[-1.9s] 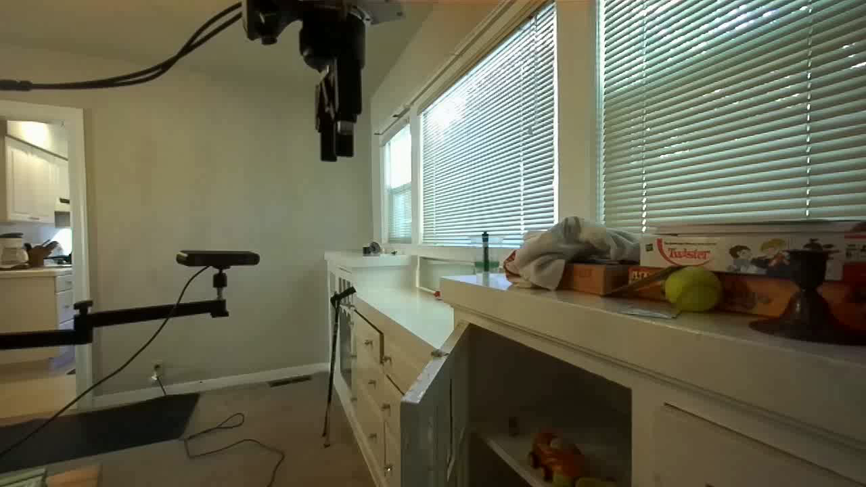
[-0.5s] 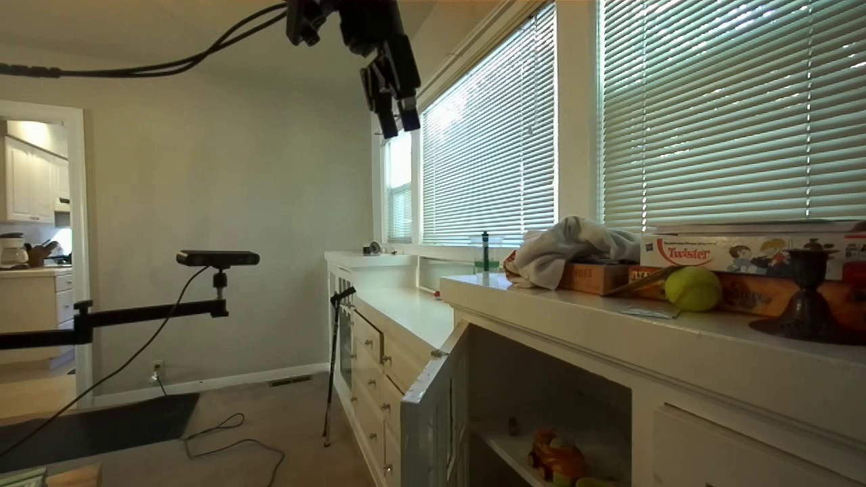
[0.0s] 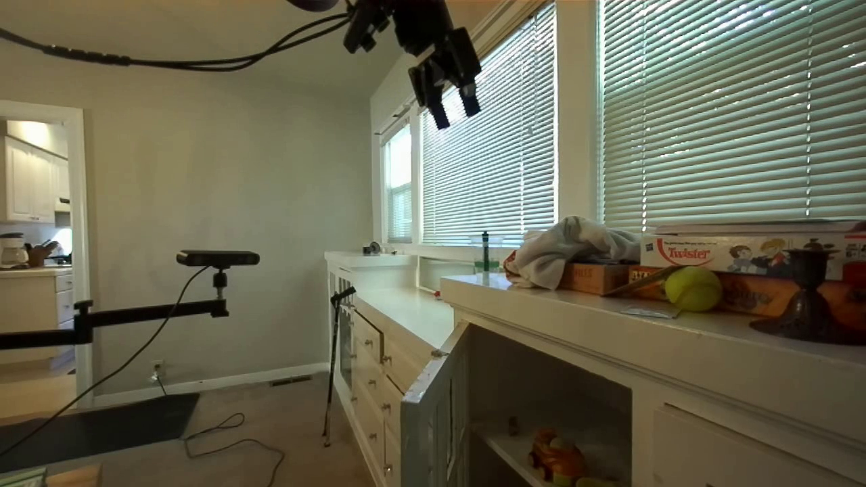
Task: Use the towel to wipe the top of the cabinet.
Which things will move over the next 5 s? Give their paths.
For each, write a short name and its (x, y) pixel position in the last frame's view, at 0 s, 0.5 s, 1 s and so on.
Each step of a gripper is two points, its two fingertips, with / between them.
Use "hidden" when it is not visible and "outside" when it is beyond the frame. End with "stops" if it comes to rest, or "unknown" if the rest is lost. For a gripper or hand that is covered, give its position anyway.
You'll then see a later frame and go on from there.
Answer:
gripper: (476, 114)/(449, 128) (526, 104)/(494, 120) (538, 105)/(505, 121) (538, 105)/(506, 121) (584, 109)/(538, 127) (589, 119)/(538, 134) (580, 139)/(534, 151) (582, 163)/(540, 172) (592, 190)/(549, 197) (591, 212)/(548, 217) (591, 231)/(548, 234)

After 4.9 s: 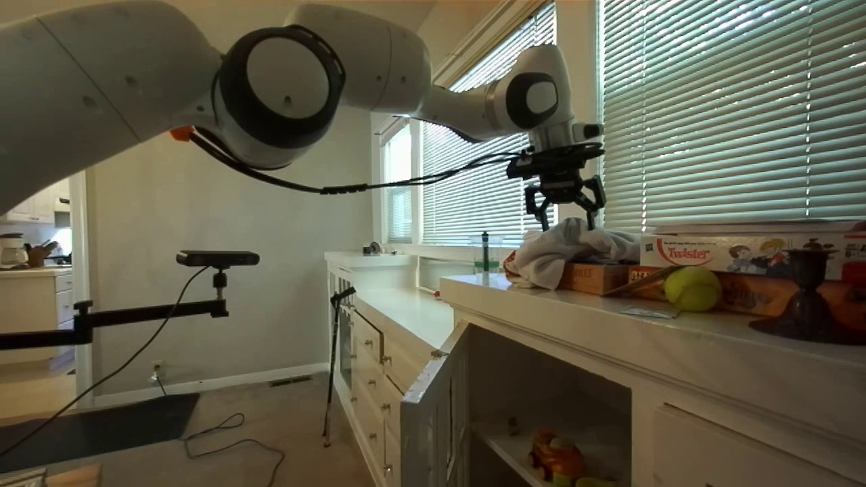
white patterned towel: (568, 250) (567, 251) (566, 254) (566, 254) (557, 250) (521, 236) (513, 241) (518, 269) (516, 293) (519, 303) (523, 305)
gripper: (591, 229)/(548, 232) (588, 238)/(546, 240) (582, 246)/(551, 246) (571, 246)/(562, 247) (566, 231)/(560, 231) (528, 172)/(523, 173) (526, 181)/(521, 181) (530, 223)/(525, 222) (535, 251)/(530, 249) (535, 271)/(530, 269) (544, 277)/(539, 275)

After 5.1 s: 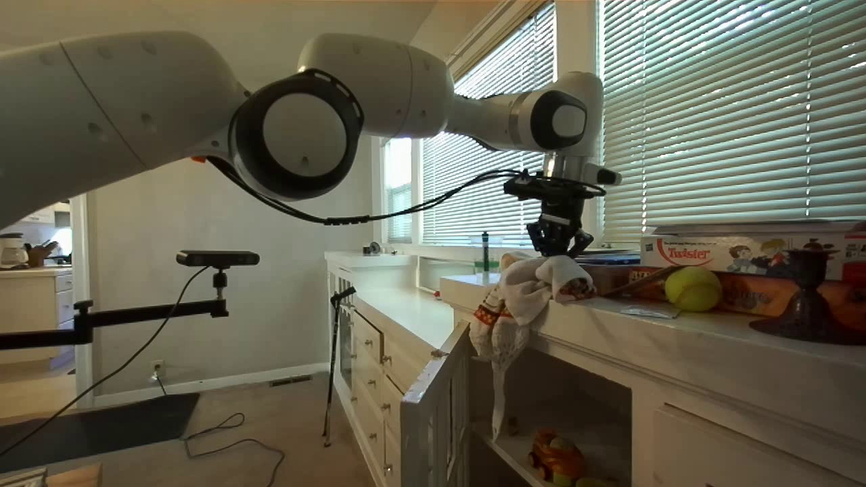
white patterned towel: (524, 306) (540, 304) (562, 306) (548, 307) (514, 305) (518, 304) (542, 307) (519, 304) (510, 303) (522, 304) (532, 304)
yellow tennis ball: (693, 288) (695, 288) (704, 289) (713, 291) stops
gripper: (554, 278)/(548, 277) (578, 286)/(573, 284) (608, 292)/(604, 289) (583, 287)/(579, 284) (524, 277)/(520, 275) (549, 282)/(545, 280) (584, 288)/(579, 286) (549, 281)/(544, 279) (515, 277)/(510, 275) (559, 283)/(554, 281) (559, 283)/(554, 281)

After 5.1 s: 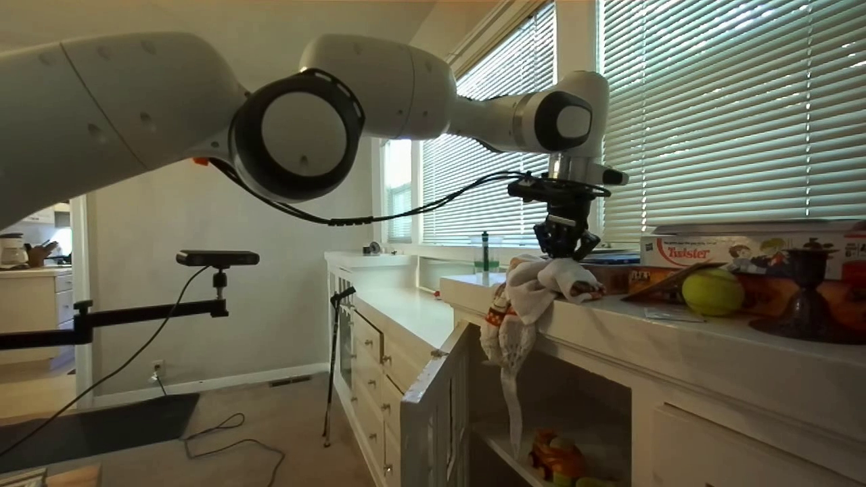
white patterned towel: (534, 304) (548, 281) (606, 227) (625, 179) (633, 174) (610, 208) (598, 223) stops
gripper: (562, 281)/(557, 279) (580, 233)/(574, 232) (617, 161)/(611, 163) (621, 106)/(614, 110) (622, 118)/(616, 122) (604, 182)/(597, 184) (626, 172)/(594, 181) (598, 116)/(554, 130) (541, 154)/(506, 159) (539, 157)/(505, 162) (500, 135)/(469, 140)

